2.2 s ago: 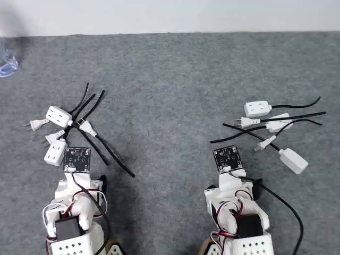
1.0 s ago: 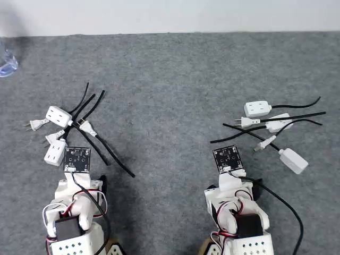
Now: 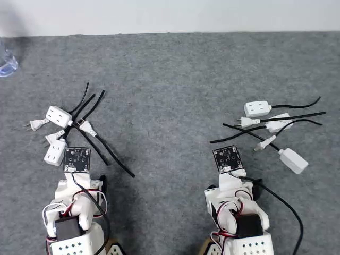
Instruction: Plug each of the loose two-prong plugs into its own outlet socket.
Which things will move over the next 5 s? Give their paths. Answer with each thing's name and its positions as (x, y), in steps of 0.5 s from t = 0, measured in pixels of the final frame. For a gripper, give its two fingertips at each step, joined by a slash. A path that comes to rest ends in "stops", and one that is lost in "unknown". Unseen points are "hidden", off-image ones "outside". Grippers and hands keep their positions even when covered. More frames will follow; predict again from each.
left gripper: (89, 180)/(103, 176) (89, 180)/(103, 176) (89, 180)/(103, 176) (89, 180)/(103, 176) (86, 172)/(101, 169) (48, 151)/(76, 142) (0, 137)/(42, 117) outside outside outside outside
right gripper: (212, 185)/(261, 180) (212, 185)/(261, 180) (212, 185)/(261, 180) (211, 185)/(260, 179) (210, 185)/(259, 178) (238, 159)/(291, 166) (300, 124)/(339, 162) (339, 137)/(339, 189) (339, 165)/(339, 210) outside outside

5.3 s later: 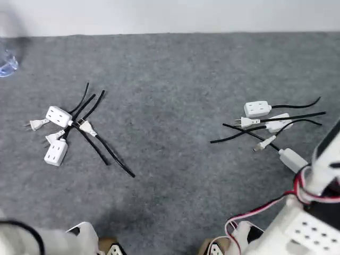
white outlet socket with black cord: (65, 122) (65, 122) (65, 122) (65, 122) (65, 122) (66, 122) (67, 122) (67, 122) (67, 115) (83, 98) (126, 120)
left gripper: outside outside outside (26, 64)/(56, 56) (44, 108)/(66, 101) (42, 118)/(54, 105) (51, 122)/(64, 107) (56, 122)/(68, 107) (58, 110)/(74, 102) (78, 89)/(95, 93) (128, 111)/(138, 124)
right gripper: outside outside outside (259, 90)/(306, 96) (230, 135)/(271, 133) (212, 157)/(248, 146) (207, 159)/(241, 146) (206, 159)/(241, 146) (209, 157)/(245, 145) (227, 144)/(266, 140) (242, 139)/(283, 142)

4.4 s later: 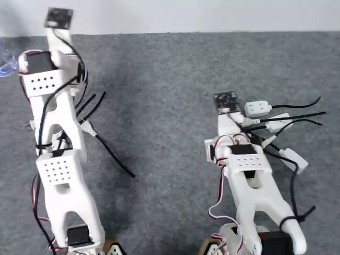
white outlet socket with black cord: (72, 95) (121, 114) (144, 140) (152, 151) stops
white two-prong plug with black cord: (277, 134) (277, 134) (277, 134) (277, 134) (277, 134) (277, 134) (277, 134) (277, 134) (277, 134) (277, 134) (285, 132)
left gripper: (65, 85)/(83, 86) (122, 105)/(134, 118) (152, 132)/(154, 147) (164, 143)/(164, 163) (149, 131)/(165, 151) (104, 136)/(132, 145) (69, 152)/(98, 151) (78, 157)/(105, 156) (83, 156)/(109, 157) stops
right gripper: (222, 146)/(261, 139) (241, 139)/(282, 142) (243, 138)/(285, 143) (244, 138)/(286, 143) (241, 138)/(282, 142) (256, 134)/(294, 140) (275, 139)/(301, 136) (270, 149)/(279, 126) (271, 145)/(273, 126) (269, 143)/(267, 134) (269, 138)/(268, 127)

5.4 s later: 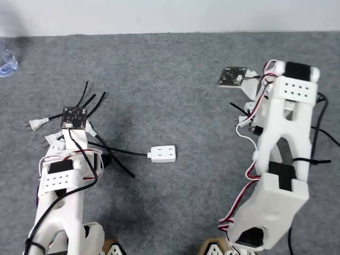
white two-prong plug with black cord: (291, 130) hidden hidden hidden hidden hidden (255, 150) hidden hidden hidden (242, 158)
white outlet socket with black cord: (272, 121) (270, 129) (268, 136) stops
right gripper: (268, 133)/(268, 122) (277, 142)/(279, 132) (284, 149)/(288, 140) (286, 149)/(290, 140) (282, 149)/(286, 140) (260, 150)/(262, 141) (238, 152)/(238, 142) (224, 159)/(224, 150) (221, 166)/(220, 157) (219, 165)/(219, 155) (218, 161)/(217, 151)

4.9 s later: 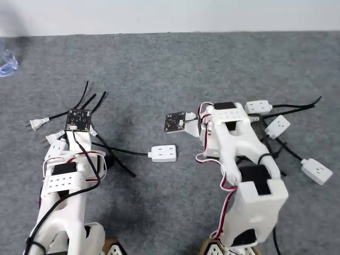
left gripper: (87, 158)/(114, 160) (87, 158)/(114, 160) (87, 158)/(114, 160) (88, 158)/(114, 160) (93, 142)/(123, 142) (110, 131)/(142, 131) (124, 137)/(155, 144) (123, 137)/(154, 145) (118, 135)/(151, 143) stops
right gripper: (218, 161)/(217, 152) (218, 159)/(217, 149) (218, 158)/(217, 149) (220, 158)/(220, 149) (215, 154)/(215, 145) (191, 154)/(193, 145) (172, 158)/(175, 150) (166, 158)/(169, 150) stops

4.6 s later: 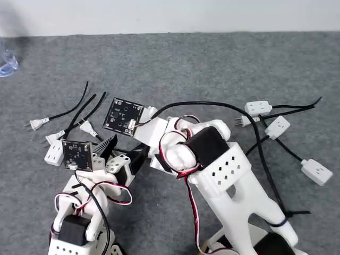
white two-prong plug with black cord: hidden hidden hidden hidden (226, 166) hidden (224, 164) (222, 164) hidden hidden (217, 159)
left gripper: (116, 134)/(149, 143) (117, 135)/(149, 143) (106, 138)/(138, 141) (95, 141)/(126, 139) (83, 143)/(114, 137) stops
right gripper: (164, 158)/(167, 150) (164, 158)/(167, 150) (179, 159)/(182, 150) (194, 159)/(196, 150) (210, 159)/(211, 150) (209, 161)/(210, 152) (207, 161)/(207, 152) (206, 160)/(207, 151) (213, 155)/(213, 146) (219, 151)/(219, 141) (207, 161)/(209, 152)

